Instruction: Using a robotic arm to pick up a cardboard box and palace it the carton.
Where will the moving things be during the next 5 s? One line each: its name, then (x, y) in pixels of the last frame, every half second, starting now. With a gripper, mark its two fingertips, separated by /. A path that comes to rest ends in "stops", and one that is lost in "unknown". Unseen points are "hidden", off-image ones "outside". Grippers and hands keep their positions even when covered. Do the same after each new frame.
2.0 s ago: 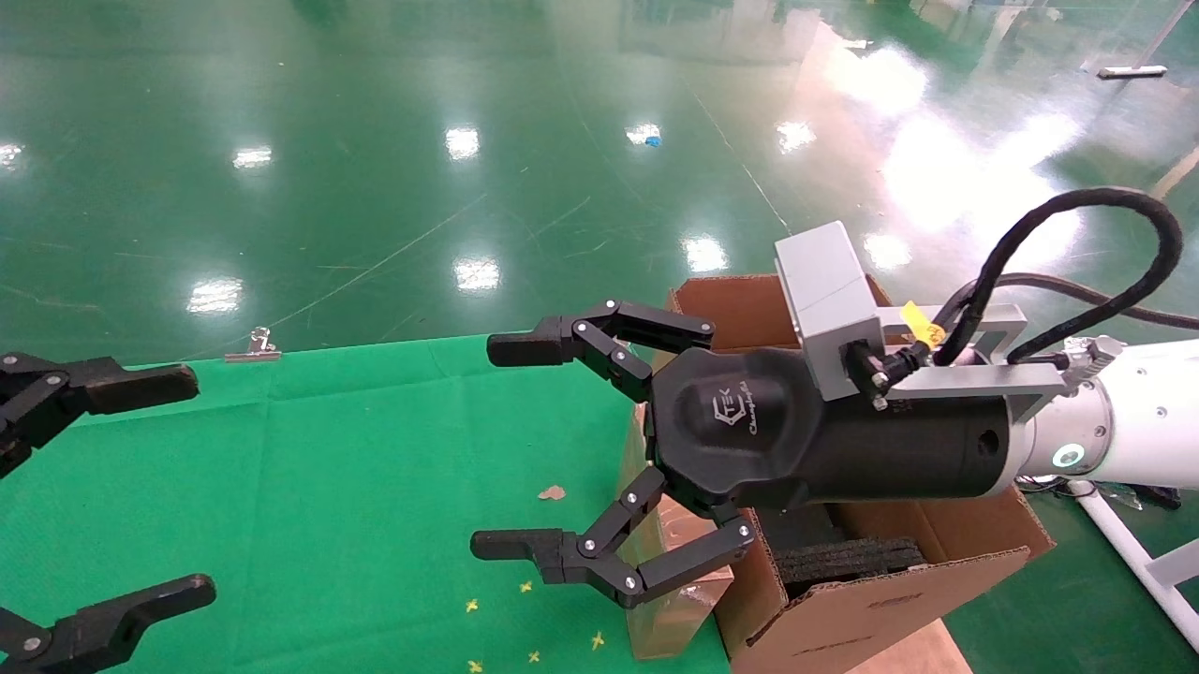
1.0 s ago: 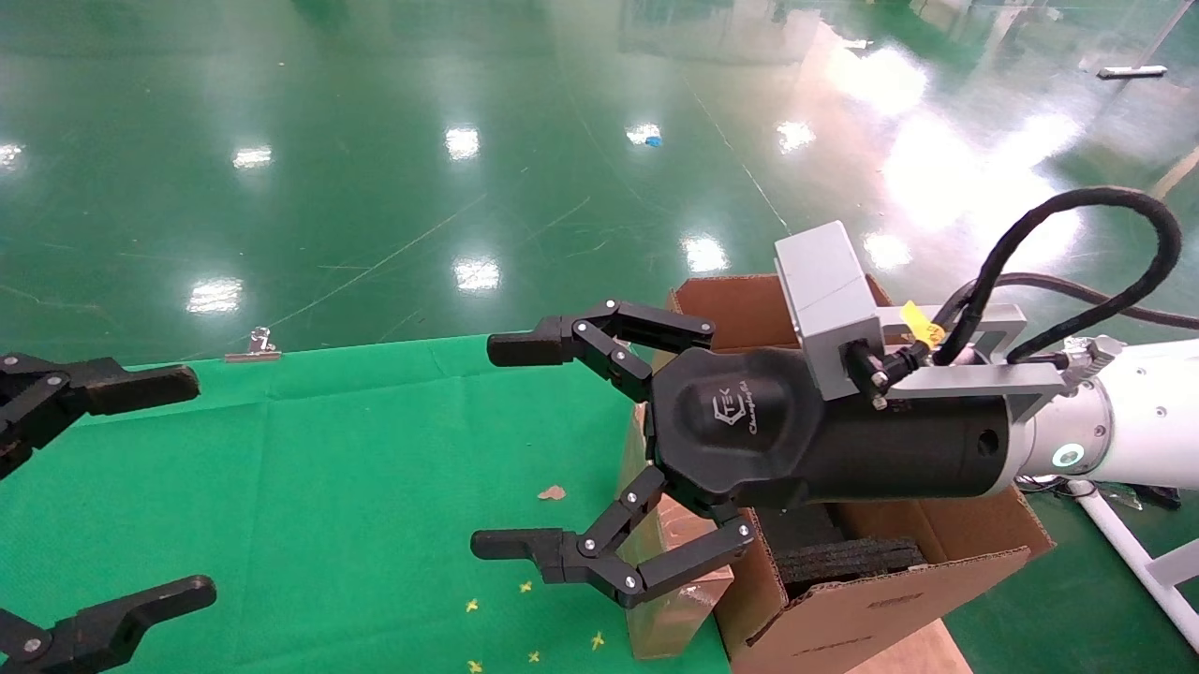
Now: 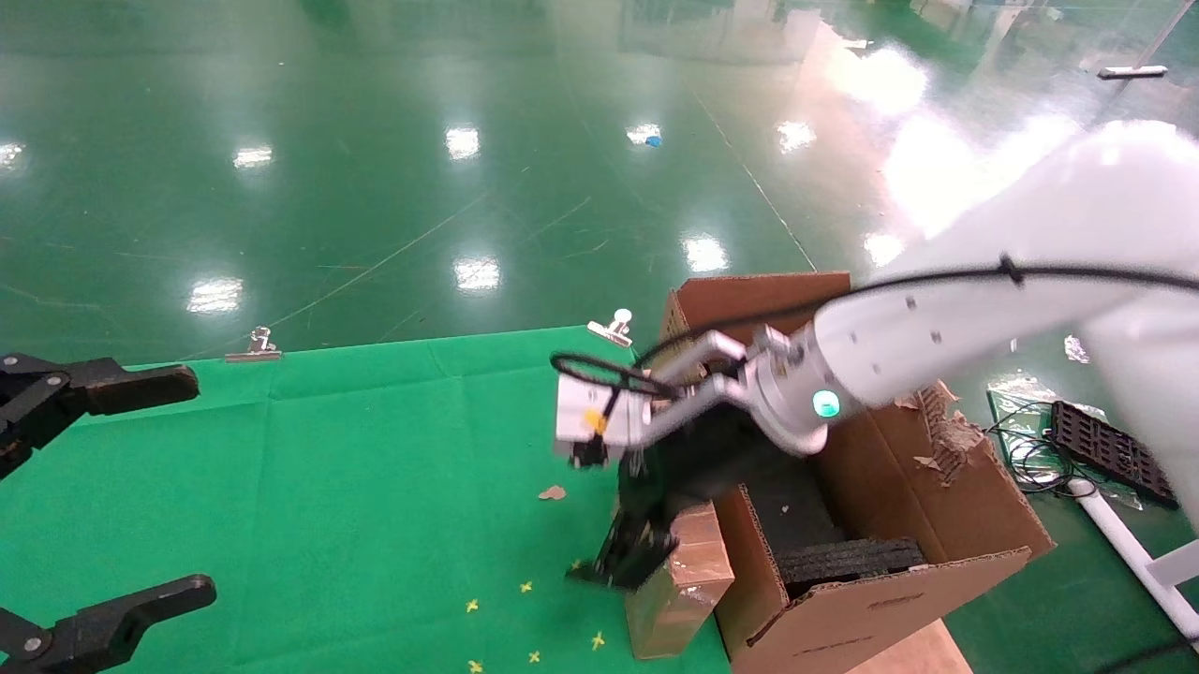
small brown cardboard box: (671, 530) (671, 530) (672, 531) (671, 530) (671, 530) (671, 530) (674, 529) (665, 510) (657, 416) (776, 207) (897, 335)
robot's left gripper: outside/(43, 473) outside/(43, 473) outside/(43, 473) outside/(43, 473) outside/(43, 473) outside/(43, 473) outside/(46, 475) (76, 649)/(68, 489) (100, 595)/(95, 521) (105, 564)/(103, 546) (105, 563)/(103, 547)
robot's right gripper: (571, 582)/(569, 489) (656, 528)/(650, 441) (688, 546)/(679, 459) (681, 492)/(703, 417) (658, 493)/(711, 449) (646, 524)/(702, 487) (654, 551)/(705, 514) (666, 555)/(699, 528) (629, 392)/(642, 381) (791, 249)/(802, 242) (900, 353)/(912, 349)

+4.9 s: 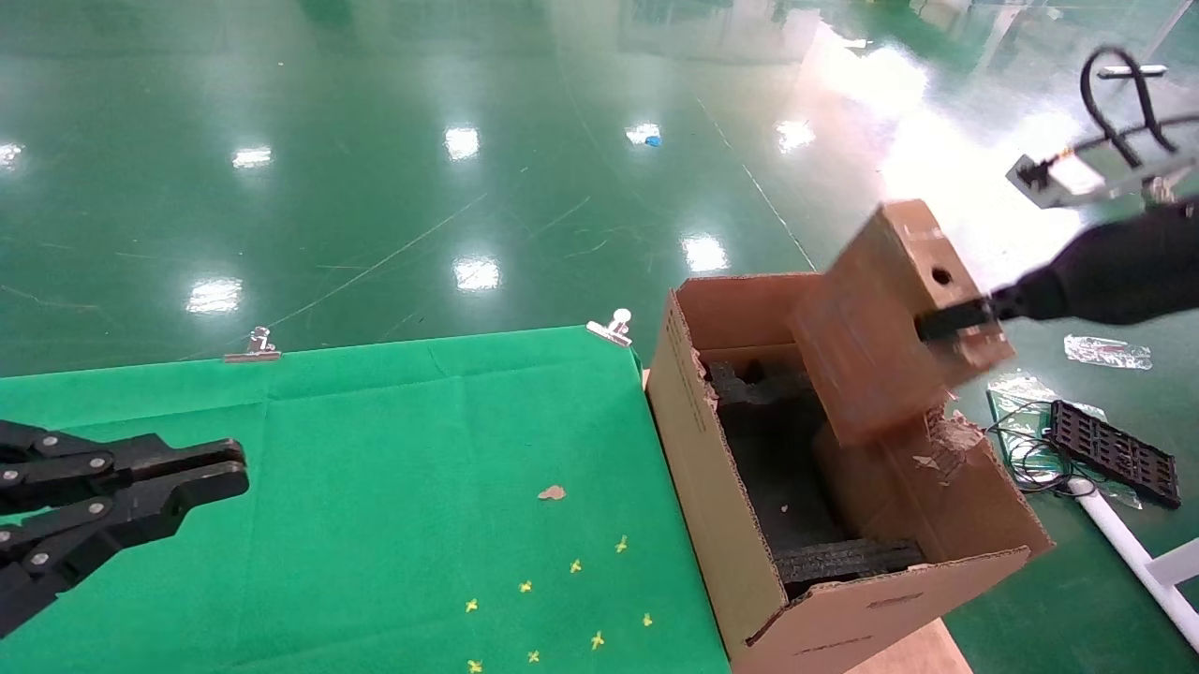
small brown cardboard box: (897, 324) (896, 380) (894, 436) (884, 450) (872, 452) (858, 463) (843, 480) (834, 491) stops
robot's left gripper: (105, 561)/(104, 549) (103, 583)/(99, 530) (84, 635)/(76, 496) outside/(50, 477) outside/(43, 473) stops
robot's right gripper: (888, 331)/(900, 327) (927, 413)/(940, 410) (910, 450)/(922, 448) (869, 473)/(880, 470) (864, 469)/(876, 466) (863, 459)/(888, 453) (845, 346)/(889, 330) (838, 235)/(892, 209) (723, 267)/(767, 233) (616, 324)/(650, 273) (541, 399)/(564, 316)

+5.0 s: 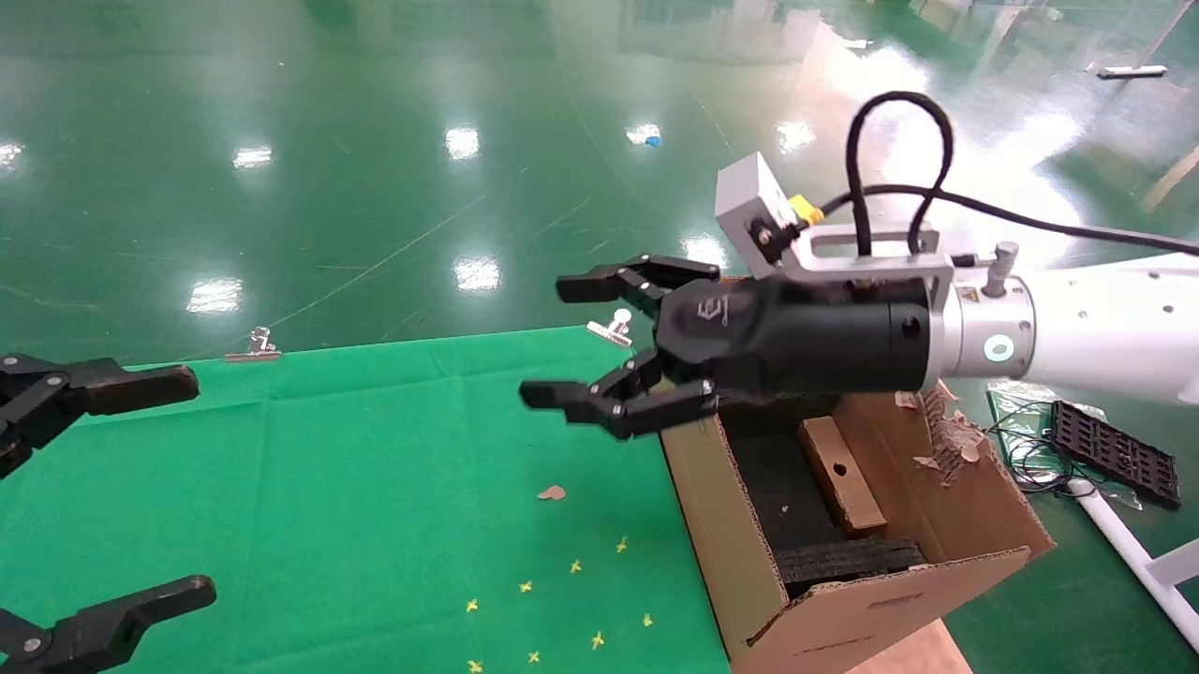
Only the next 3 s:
robot's right gripper: (541, 399)/(564, 316) (502, 518)/(511, 379) (499, 561)/(503, 401) (500, 550)/(505, 395) stops

